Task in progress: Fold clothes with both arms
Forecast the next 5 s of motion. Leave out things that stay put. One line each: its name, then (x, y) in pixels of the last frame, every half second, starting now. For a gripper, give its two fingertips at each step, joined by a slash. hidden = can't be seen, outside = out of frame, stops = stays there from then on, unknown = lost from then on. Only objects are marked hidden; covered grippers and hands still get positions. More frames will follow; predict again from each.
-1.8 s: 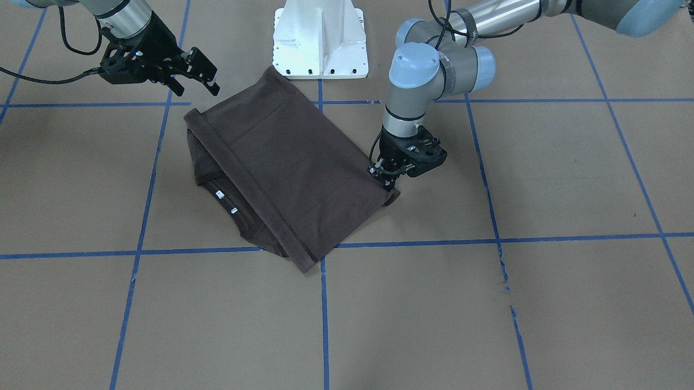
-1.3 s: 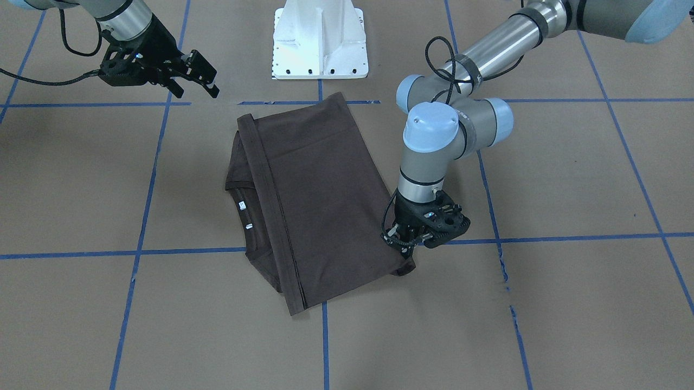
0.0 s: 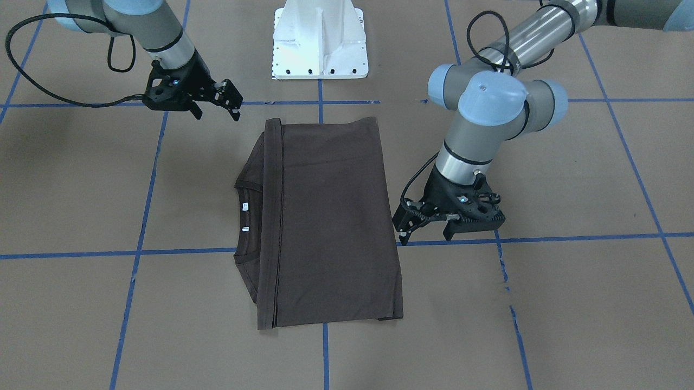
robot's left gripper: (444, 238)/(403, 241) (450, 196)/(408, 197) (451, 191)/(410, 192) (451, 191)/(410, 192) (449, 190)/(409, 191) (446, 188)/(405, 188) (444, 187)/(403, 187) (438, 181)/(398, 182) (389, 138)/(360, 147) (377, 117)/(352, 128) (378, 117)/(354, 128)
robot's right gripper: (238, 119)/(203, 118) (281, 121)/(245, 117) (293, 125)/(259, 121) (286, 130)/(252, 126) (279, 130)/(244, 126) (264, 136)/(229, 131) (229, 137)/(192, 132) (233, 139)/(193, 135) (251, 125)/(211, 125) (254, 120)/(214, 121) (254, 119)/(214, 121)

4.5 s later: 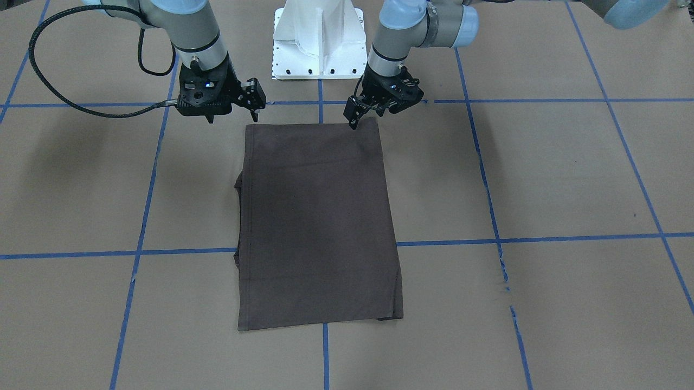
robot's left gripper: (377, 117)/(352, 128) (378, 117)/(354, 128) (378, 118)/(355, 129) (379, 121)/(357, 132) (378, 124)/(360, 133) (371, 129)/(366, 132) (371, 129)/(370, 129) stops
robot's right gripper: (254, 120)/(214, 121) (254, 120)/(214, 121) (254, 119)/(213, 121) (254, 119)/(213, 120) (253, 119)/(213, 120) (253, 119)/(213, 120) (253, 119)/(213, 120) (264, 116)/(226, 110) (276, 128)/(243, 117) (277, 143)/(248, 130) (272, 144)/(243, 131)

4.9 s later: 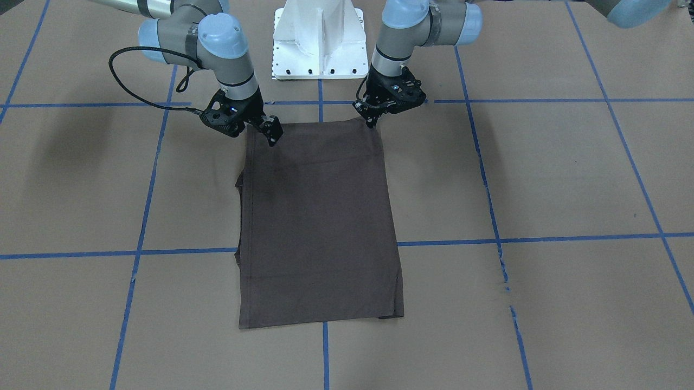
dark brown T-shirt: (319, 222) (318, 222) (318, 221) (316, 220) (315, 219) (316, 213) (318, 204) (319, 196) (320, 189) (320, 191) (320, 203)
robot's left gripper: (370, 127)/(369, 127) (370, 128)/(370, 128) (371, 128)/(370, 129) (371, 128)/(370, 129) (371, 129)/(370, 129) (370, 128)/(370, 128) (370, 110)/(370, 110) (372, 78)/(371, 78) (378, 89)/(378, 89) (384, 130)/(384, 130) (390, 198)/(389, 198)
robot's right gripper: (272, 144)/(243, 131) (273, 142)/(244, 130) (273, 141)/(248, 130) (271, 139)/(255, 132) (268, 139)/(261, 136) (268, 137)/(266, 136) (270, 124)/(269, 124) (272, 91)/(270, 91) (270, 107)/(269, 106) (273, 151)/(271, 151) (274, 201)/(272, 200)

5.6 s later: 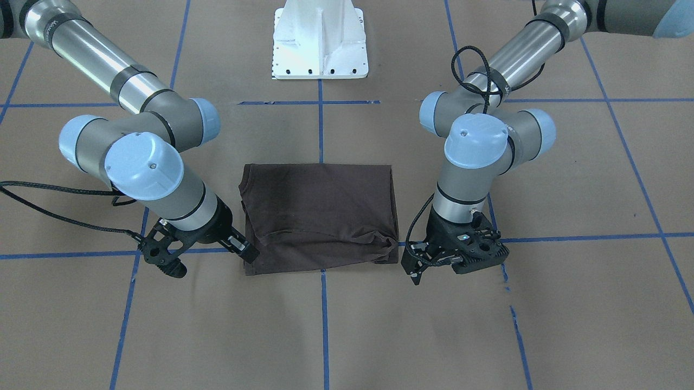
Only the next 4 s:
robot's left gripper: (451, 272)/(416, 281) (498, 265)/(456, 269) (673, 256)/(620, 250) outside outside outside outside stops
robot's right gripper: (252, 256)/(229, 238) (237, 256)/(205, 232) (115, 261)/(71, 246) outside outside outside outside outside outside

